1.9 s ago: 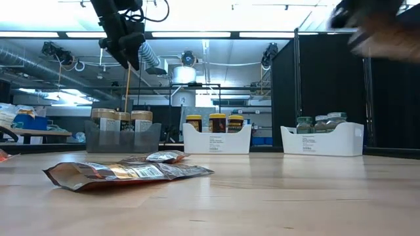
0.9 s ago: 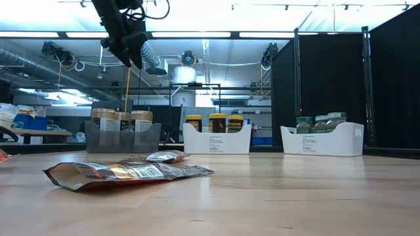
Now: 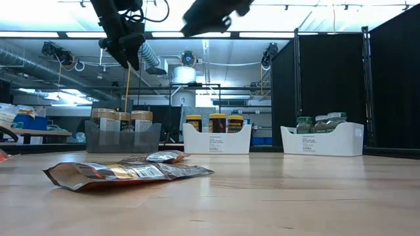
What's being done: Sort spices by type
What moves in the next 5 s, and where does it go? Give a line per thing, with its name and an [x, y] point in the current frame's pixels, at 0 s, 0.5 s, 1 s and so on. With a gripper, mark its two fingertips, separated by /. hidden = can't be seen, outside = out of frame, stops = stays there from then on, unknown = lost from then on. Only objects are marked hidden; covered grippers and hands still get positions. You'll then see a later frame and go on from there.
orange-brown snack pouch: [125, 175] [125, 175] [137, 173] [168, 159] [291, 44] hidden hidden hidden hidden hidden hidden
robot's right gripper: [187, 23]/[184, 36] [115, 49]/[104, 74] [125, 194]/[109, 182] [154, 186]/[152, 184] [262, 55]/[260, 58] outside outside outside/[362, 30] [165, 67]/[177, 78] [146, 141]/[166, 137] [159, 154]/[176, 153]

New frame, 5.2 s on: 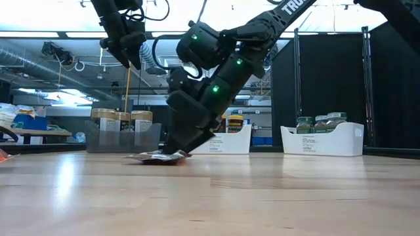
orange-brown snack pouch: [159, 157] [163, 146] [182, 71] hidden hidden hidden hidden hidden hidden hidden hidden
robot's left gripper: [129, 68]/[139, 69] [129, 68]/[139, 70] [129, 68]/[139, 70] [129, 68]/[139, 70] [131, 67]/[142, 68] [131, 67]/[142, 68] [131, 67]/[141, 68] [127, 72]/[134, 72] [103, 78]/[97, 62] [52, 115]/[45, 98] [14, 128]/outside
robot's right gripper: [165, 161]/[181, 160] [171, 162]/[172, 162] [181, 97]/[181, 99] outside outside outside outside outside [352, 58]/[340, 71] [372, 56]/[355, 70] [376, 60]/[359, 71]

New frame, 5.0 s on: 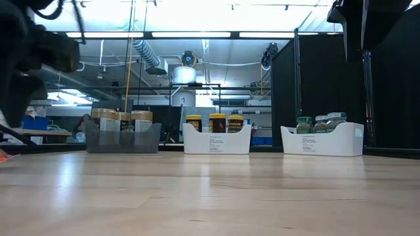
bright orange snack pouch: [3, 156] [3, 159] [3, 165] [10, 168] [10, 168] [46, 150] [99, 123] [161, 84] [232, 35] [292, 6] hidden
robot's left gripper: [14, 128]/outside [2, 165]/outside outside [50, 117]/[50, 117] [19, 125]/[7, 115] outside outside [171, 75]/[171, 75] [225, 26]/[225, 26] outside outside
robot's right gripper: [376, 60]/[359, 71] [378, 61]/[360, 71] [402, 56]/[377, 68] outside outside outside outside outside outside outside outside

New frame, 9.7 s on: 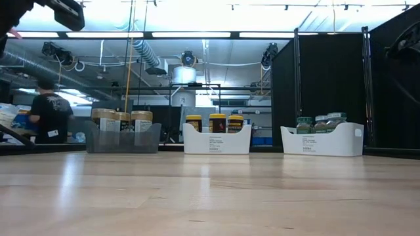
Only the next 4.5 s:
robot's left gripper: outside outside outside outside outside [86, 12]/[86, 11] [54, 5]/[53, 5] stops
robot's right gripper: outside outside outside outside [345, 50]/[342, 52] [340, 66]/[337, 68] [344, 76]/[340, 78] stops

